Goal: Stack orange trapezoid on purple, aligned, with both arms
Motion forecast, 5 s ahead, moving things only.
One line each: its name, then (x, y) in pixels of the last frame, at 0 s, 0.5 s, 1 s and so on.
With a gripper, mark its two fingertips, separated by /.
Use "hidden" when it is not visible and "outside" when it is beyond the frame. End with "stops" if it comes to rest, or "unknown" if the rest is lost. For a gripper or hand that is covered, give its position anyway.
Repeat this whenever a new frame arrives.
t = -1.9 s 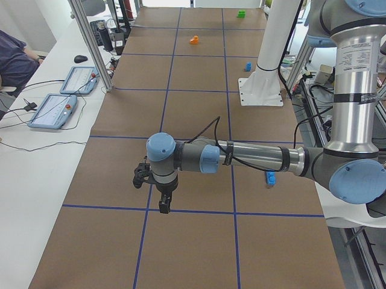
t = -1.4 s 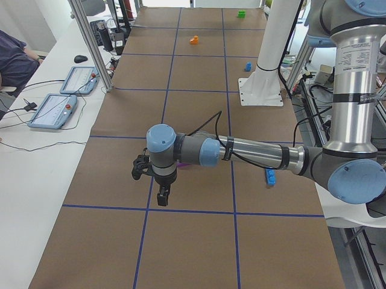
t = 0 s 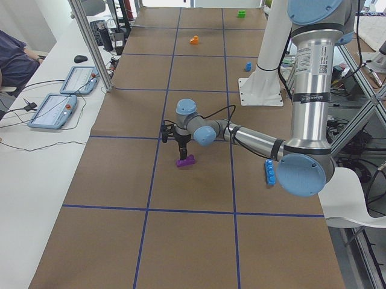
purple trapezoid block: (186, 161) (186, 161) (186, 160) (185, 157) (180, 124) (175, 91) (175, 86) stops
left gripper: (183, 160)/(184, 156) (189, 165)/(189, 160) (193, 167)/(193, 161) (193, 160)/(193, 156) (186, 128)/(187, 124) (179, 96)/(180, 93) (179, 91)/(180, 88) (180, 92)/(181, 89) (180, 92)/(182, 89) (174, 89)/(174, 86) (167, 87)/(167, 84)
right gripper: outside outside outside outside outside (185, 7)/(185, 5) (186, 12)/(186, 10) (187, 17)/(187, 15) (188, 23)/(188, 20) (190, 30)/(191, 27) (193, 36)/(193, 34)

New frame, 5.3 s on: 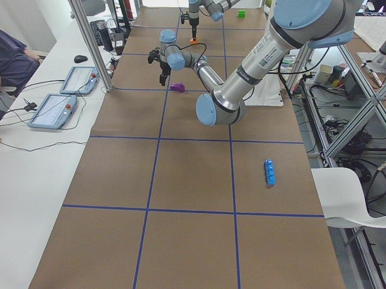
orange trapezoid block: (194, 40) (194, 40) (193, 40) (191, 38) (185, 49) (179, 60) (178, 67) (178, 73) (178, 79) stops
left gripper: (163, 85)/(163, 82) (162, 86)/(162, 82) (160, 87)/(159, 83) (154, 91)/(153, 86) (149, 119)/(146, 114) (144, 146)/(139, 142) (143, 152)/(138, 148) (144, 153)/(138, 149) stops
right gripper: (194, 40)/(194, 38) (195, 41)/(195, 39) (194, 41)/(194, 39) (192, 40)/(192, 37) (185, 51)/(186, 48) (178, 62)/(180, 59) (177, 69)/(179, 66) (177, 75)/(179, 72) (177, 81)/(180, 78) stops

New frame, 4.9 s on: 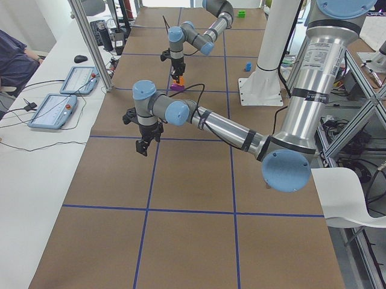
left gripper: (145, 156)/(139, 152) (145, 156)/(139, 152) (145, 156)/(139, 152) (145, 157)/(138, 152) (144, 157)/(138, 153) (144, 158)/(137, 154) (147, 179)/(143, 175) (150, 204)/(151, 200) (154, 227)/(159, 223) stops
right gripper: (177, 82)/(180, 80) (177, 84)/(180, 81) (178, 85)/(181, 82) (176, 81)/(180, 77) (173, 76)/(179, 72) (171, 71)/(179, 66) (174, 54)/(180, 49) (178, 34)/(181, 30) (182, 15)/(183, 12) (185, 11)/(185, 9) (186, 6)/(186, 5)

